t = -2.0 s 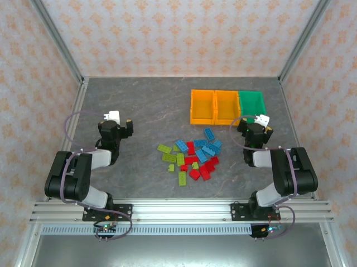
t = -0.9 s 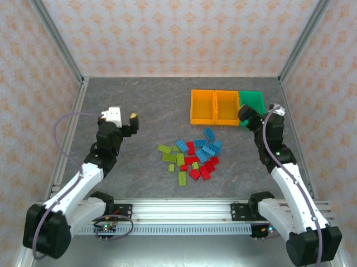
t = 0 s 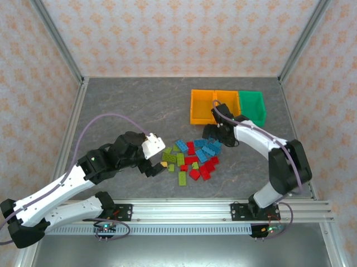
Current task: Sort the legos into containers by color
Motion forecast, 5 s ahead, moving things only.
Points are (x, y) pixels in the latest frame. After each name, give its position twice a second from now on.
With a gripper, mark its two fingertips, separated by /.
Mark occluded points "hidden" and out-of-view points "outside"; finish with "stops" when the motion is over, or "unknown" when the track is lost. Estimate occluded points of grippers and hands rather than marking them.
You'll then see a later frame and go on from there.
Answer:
blue lego brick: (209, 134) (209, 134) hidden hidden (250, 113) hidden (253, 113) (253, 113) (253, 113) (254, 113) hidden
blue lego brick: (182, 146) (182, 146) (182, 146) (182, 146) (182, 146) (182, 146) (182, 146) hidden hidden (247, 115) hidden
robot's left gripper: (153, 141)/(165, 162) (148, 143)/(159, 165) (148, 144)/(159, 166) (147, 143)/(158, 166) (147, 144)/(158, 166) (146, 143)/(157, 164) (145, 142)/(157, 164) (145, 142)/(157, 164) (145, 142)/(157, 164) (144, 142)/(156, 163) (138, 132)/(159, 141)
robot's right gripper: (208, 136)/(225, 140) (205, 133)/(214, 134) (212, 126)/(218, 127) (247, 103)/(252, 105) (249, 99)/(259, 105) (194, 130)/(206, 131) (177, 146)/(187, 142) (181, 145)/(186, 143) (224, 107)/(230, 108) (251, 105)/(259, 110) (234, 98)/(246, 104)

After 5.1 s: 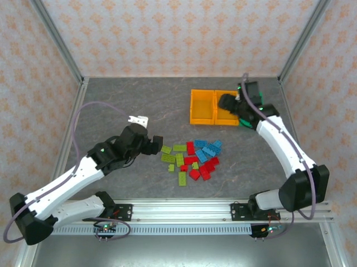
green lego brick: (165, 149) (165, 149) (165, 149) hidden hidden hidden (204, 112) hidden (202, 111) stops
robot's left gripper: (138, 134)/(159, 138) (154, 150)/(168, 140) (157, 156)/(168, 147) (158, 155)/(162, 153) (165, 128)/(170, 126) (201, 103)/(206, 104) (199, 101)/(209, 102) (174, 111)/(185, 115) (145, 140)/(156, 153) (145, 143)/(156, 162) (145, 143)/(156, 164)
robot's right gripper: (223, 102)/(236, 107) (197, 130)/(214, 130) (198, 131)/(216, 131) (199, 131)/(217, 131) (205, 125)/(224, 127) (219, 119)/(240, 125) (222, 119)/(242, 125) (208, 130)/(227, 133) (192, 140)/(206, 139) (186, 146)/(195, 145) (187, 150)/(195, 149)

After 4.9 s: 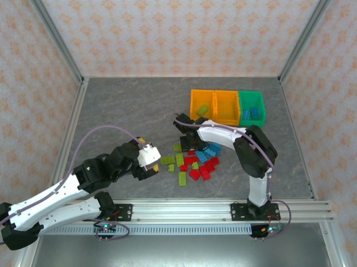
red lego brick: (190, 148) (192, 146) hidden (221, 108) stops
green lego brick: (180, 148) (150, 149) stops
blue lego brick: hidden hidden (204, 136) (204, 136) (204, 136) (204, 136) (205, 136) hidden hidden hidden (247, 106)
robot's left gripper: (145, 143)/(156, 164) (145, 143)/(156, 164) (145, 143)/(156, 164) (145, 143)/(156, 164) (146, 144)/(157, 166) (147, 144)/(157, 166) (147, 144)/(157, 166) (147, 144)/(157, 166) (146, 144)/(157, 165) (140, 130)/(160, 140) (139, 143)/(154, 145)
robot's right gripper: (187, 149)/(195, 147) (190, 147)/(195, 146) (229, 100)/(234, 102) (225, 100)/(234, 103) (199, 132)/(215, 129) (198, 138)/(210, 131) (200, 139)/(205, 137) (245, 102)/(250, 104) (247, 104)/(257, 109) (212, 115)/(224, 120) (190, 153)/(204, 153)

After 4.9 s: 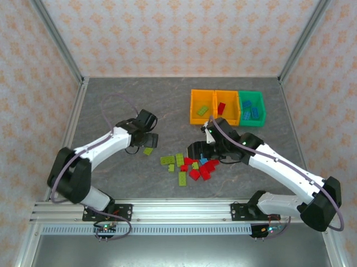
green lego brick: (150, 149) (150, 149) hidden hidden (205, 111) stops
robot's left gripper: (136, 139)/(152, 141) (147, 147)/(155, 148) (162, 139)/(167, 140) (204, 104)/(209, 105) (197, 107)/(206, 110) (159, 132)/(170, 143) (152, 146)/(161, 168) (152, 148)/(161, 170) stops
robot's right gripper: (190, 153)/(203, 153) (191, 152)/(205, 153) (196, 145)/(211, 147) (214, 137)/(229, 143) (218, 140)/(234, 146) (205, 145)/(221, 151) (199, 146)/(214, 152) (198, 145)/(214, 152) (200, 144)/(217, 152) (200, 148)/(214, 154) (204, 140)/(214, 146)

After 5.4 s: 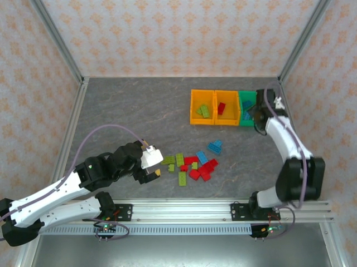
green lego brick: (167, 160) (167, 160) (167, 160) hidden hidden hidden hidden (200, 116) stops
robot's left gripper: (148, 146)/(158, 169) (146, 145)/(157, 166) (145, 141)/(166, 145) (158, 158)/(175, 155) (160, 163)/(171, 160) (177, 130)/(189, 127) (194, 101)/(206, 102) (192, 103)/(210, 108) (150, 140)/(166, 160) (145, 152)/(155, 174) (144, 151)/(155, 174)
robot's right gripper: (254, 112)/(262, 122) (249, 97)/(261, 110) (207, 127)/(222, 131) (207, 145)/(224, 148) (208, 145)/(224, 147) (204, 142)/(219, 146) (210, 138)/(226, 143) (211, 145)/(227, 149) (182, 166)/(195, 166) (179, 166)/(188, 166) (181, 162)/(186, 162)

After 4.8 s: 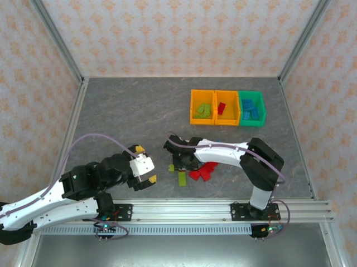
small red lego brick: (184, 168) hidden (229, 110) (229, 116) hidden (229, 116) stops
blue lego brick: hidden (214, 148) (214, 148) (214, 148) (214, 148) (214, 149) hidden hidden hidden (244, 107) (244, 107)
robot's left gripper: (145, 151)/(155, 174) (142, 150)/(153, 173) (142, 150)/(153, 173) (142, 150)/(153, 173) (144, 151)/(155, 174) (144, 151)/(155, 174) (144, 151)/(154, 174) (142, 151)/(153, 173) (139, 149)/(153, 170) (129, 140)/(150, 152) (146, 148)/(165, 149)
robot's right gripper: (179, 166)/(185, 166) (201, 130)/(206, 131) (228, 102)/(236, 106) (228, 120)/(241, 126) (209, 148)/(227, 150) (205, 152)/(219, 151) (208, 153)/(214, 152) (223, 130)/(229, 131) (246, 102)/(255, 107) (223, 106)/(237, 112) (190, 151)/(208, 150)

